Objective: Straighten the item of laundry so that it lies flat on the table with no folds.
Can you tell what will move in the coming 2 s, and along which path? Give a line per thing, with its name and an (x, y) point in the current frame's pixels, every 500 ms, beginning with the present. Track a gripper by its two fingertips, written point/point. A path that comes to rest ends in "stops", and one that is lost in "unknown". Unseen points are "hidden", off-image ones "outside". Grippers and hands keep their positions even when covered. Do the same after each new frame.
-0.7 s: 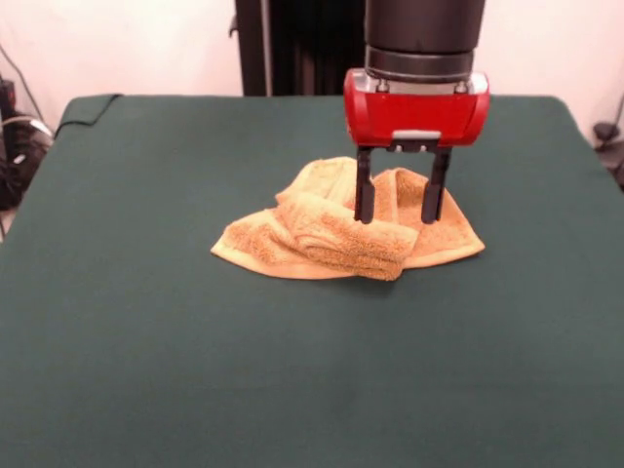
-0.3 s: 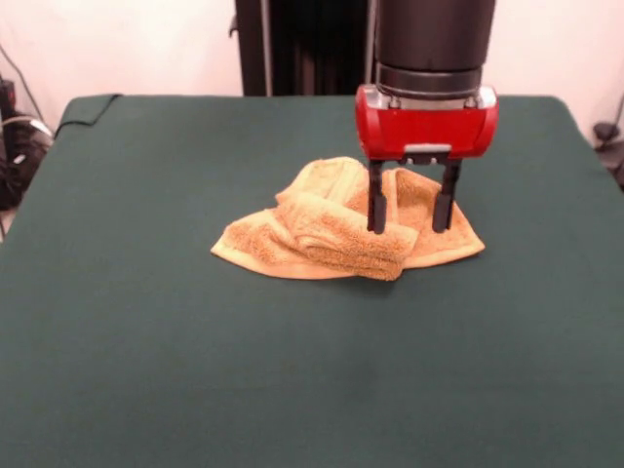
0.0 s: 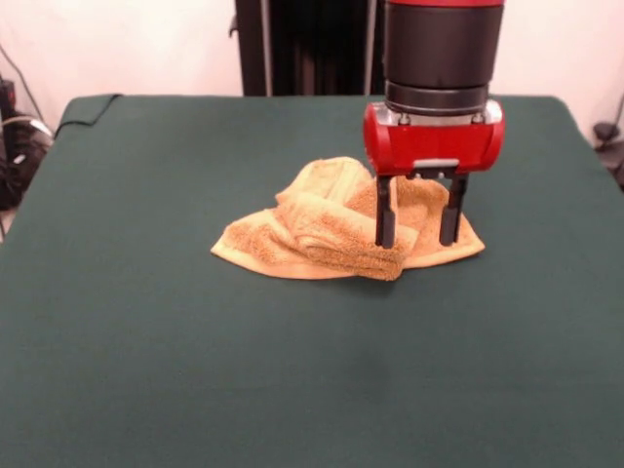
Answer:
gripper: (441, 238)/(394, 238) (435, 248)/(389, 249) (392, 251)/(345, 251) (378, 252)/(331, 251) (381, 250)/(335, 249)

